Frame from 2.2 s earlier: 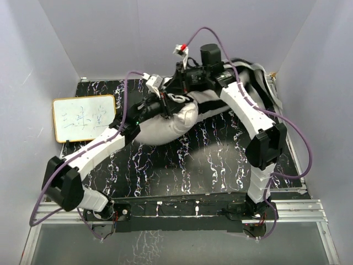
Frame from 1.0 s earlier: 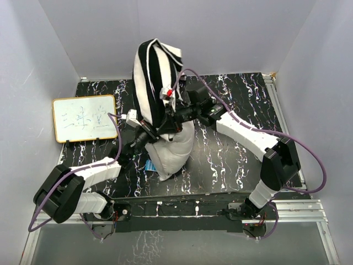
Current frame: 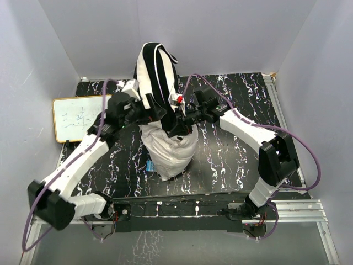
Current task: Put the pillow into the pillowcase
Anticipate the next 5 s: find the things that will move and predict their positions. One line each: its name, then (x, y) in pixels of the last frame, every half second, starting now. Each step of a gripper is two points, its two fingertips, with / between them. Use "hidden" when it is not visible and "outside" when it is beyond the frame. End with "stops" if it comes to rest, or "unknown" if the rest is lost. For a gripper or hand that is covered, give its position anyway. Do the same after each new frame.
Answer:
white pillow: (166, 125) (168, 124) (168, 119) (167, 114) (180, 115) (193, 116) (201, 116) (203, 113) (209, 111) (206, 111) (197, 110)
black and white striped pillowcase: (157, 86) (162, 83) (162, 77) (161, 72) (168, 77) (175, 82) (180, 85) (181, 85) (185, 87) (182, 87) (173, 89)
robot's left gripper: (151, 114)/(166, 111) (167, 112)/(168, 112) (168, 108)/(170, 108) (170, 103)/(171, 103) (154, 120)/(165, 121) (150, 135)/(164, 133) (163, 128)/(172, 125) (169, 127)/(176, 124) (175, 130)/(183, 126) (185, 129)/(186, 129) (180, 126)/(181, 126)
robot's right gripper: (168, 137)/(168, 135) (169, 135)/(169, 130) (190, 150)/(184, 127) (180, 114)/(182, 111) (220, 128)/(226, 114) (242, 116)/(248, 95) (193, 142)/(184, 122) (199, 119)/(199, 116) (209, 116)/(209, 114) (208, 116)/(209, 114) (196, 110)/(197, 108)

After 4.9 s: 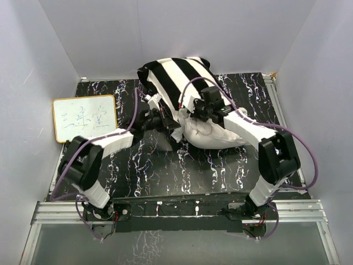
white pillow: (199, 110) (190, 109) (190, 117) (187, 115) (183, 114) (187, 117) stops
black and white striped pillowcase: (175, 88) (160, 94) (152, 108) (154, 109) (154, 114) (152, 122) (153, 124) stops
robot's left gripper: (180, 126)/(181, 126) (186, 133)/(186, 133) (188, 152)/(189, 151) (188, 151)/(189, 151) (216, 146)/(217, 146) (190, 152)/(197, 150) (177, 114)/(190, 114) (182, 109)/(184, 110) (199, 105)/(200, 105) (198, 105)/(209, 103) (159, 73)/(173, 72)
robot's right gripper: (196, 113)/(197, 111) (194, 107)/(195, 105) (193, 129)/(195, 111) (204, 136)/(207, 121) (195, 108)/(197, 107) (203, 124)/(207, 108) (208, 109)/(214, 92) (200, 113)/(203, 107) (195, 106)/(196, 105) (209, 94)/(213, 88) (233, 95)/(243, 94)

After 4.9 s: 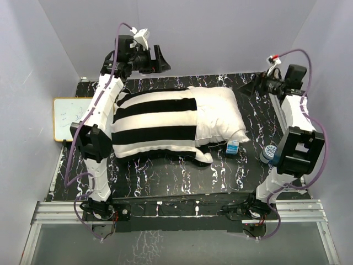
white pillow: (187, 118) (186, 116) (200, 85) (198, 77) (185, 86) (179, 91) (177, 93) (169, 90) (156, 85) (162, 76) (167, 71)
black and white striped pillowcase: (156, 124) (153, 124) (169, 111) (170, 109) (160, 115) (156, 118) stops
robot's left gripper: (158, 69)/(171, 68) (163, 87)/(176, 86) (134, 59)/(150, 62) (128, 71)/(143, 70) (124, 88)/(131, 83) (125, 78)/(133, 73) (142, 75)/(145, 71) (140, 67)/(140, 66) (126, 75)/(126, 75) (124, 74)/(124, 74) (126, 76)/(126, 76)
robot's right gripper: (236, 89)/(246, 86) (219, 99)/(220, 99) (224, 39)/(225, 37) (201, 65)/(201, 61) (201, 92)/(200, 89) (199, 96)/(198, 93) (195, 100)/(194, 97) (187, 71)/(186, 67) (112, 112)/(114, 85) (194, 63)/(207, 38) (237, 72)/(248, 78)

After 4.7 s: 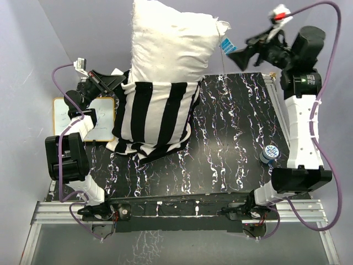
white pillow: (167, 71) (167, 71) (167, 71) (167, 68) (170, 54) (173, 39) (181, 37) (191, 38) (200, 41) (207, 46) (209, 47)
black and white striped pillowcase: (155, 119) (155, 119) (154, 119) (155, 117) (161, 105) (168, 94) (182, 95) (198, 100) (205, 102) (204, 101) (206, 106)
robot's left gripper: (125, 76)/(125, 76) (128, 77)/(128, 77) (131, 80)/(131, 80) (126, 69)/(126, 69) (103, 10)/(103, 9) (146, 9)/(146, 7) (158, 28)/(159, 27) (152, 27)/(152, 25) (155, 20)/(155, 19) (166, 26)/(166, 25) (172, 29)/(173, 28)
robot's right gripper: (227, 53)/(245, 40) (216, 70)/(221, 81) (192, 65)/(193, 77) (197, 65)/(196, 67) (197, 34)/(197, 34) (218, 28)/(217, 29) (251, 17)/(250, 19) (245, 20)/(245, 21) (237, 21)/(237, 21) (242, 18)/(241, 18) (237, 19)/(236, 19)

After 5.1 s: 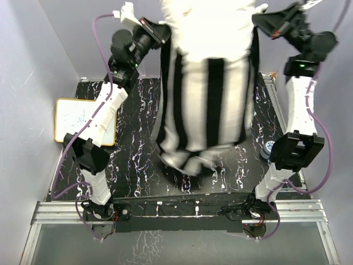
white pillow: (210, 47) (190, 45) (221, 52) (231, 44) (195, 53) (165, 57) (160, 55) (166, 56) (197, 53) (206, 48) (207, 69)
black and white striped pillowcase: (206, 108) (205, 104) (208, 113) (191, 84) (197, 87) (187, 92) (172, 98) (183, 100) (203, 117) (209, 115) (190, 105)
robot's left gripper: (170, 24)/(171, 23) (185, 21)/(186, 21) (189, 31)/(190, 31) (179, 3)/(180, 3) (186, 39)/(187, 38) (185, 26)/(186, 25) (175, 28)/(176, 27) (184, 33)/(185, 32) (177, 48)/(178, 47) stops
robot's right gripper: (247, 15)/(247, 15) (247, 17)/(247, 17) (250, 19)/(250, 19) (253, 12)/(252, 12) (228, 22)/(228, 22) (239, 22)/(239, 22) (241, 20)/(241, 21) (255, 21)/(255, 21) (255, 23)/(254, 23) (244, 24)/(244, 24) (250, 17)/(250, 17)

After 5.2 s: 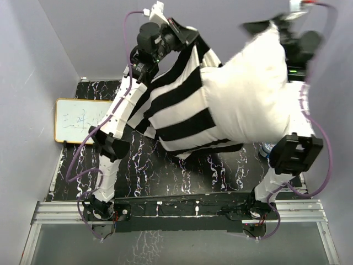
white pillow: (227, 99) (187, 104) (182, 107) (185, 109) (191, 109) (198, 110) (201, 110) (202, 109) (202, 106) (200, 103) (200, 102)
black and white striped pillowcase: (179, 105) (151, 93) (144, 91) (146, 91) (158, 88) (170, 85) (177, 85) (172, 87) (170, 87) (165, 88) (163, 88)
robot's left gripper: (194, 32)/(195, 31) (173, 44)/(173, 43) (173, 48)/(173, 47) (192, 66)/(192, 66) (222, 77)/(223, 78) (223, 93)/(233, 95) (161, 121)/(177, 127) (160, 144)/(172, 137) (158, 139)/(170, 134) (170, 132)/(179, 127) (174, 124)/(179, 122)
robot's right gripper: (240, 23)/(241, 24) (231, 38)/(235, 29) (216, 94)/(222, 76) (217, 112)/(230, 103) (207, 94)/(208, 93) (224, 111)/(233, 110) (234, 105)/(245, 87) (194, 134)/(197, 113) (204, 96)/(206, 94) (200, 89)/(201, 88) (199, 89)/(200, 88)

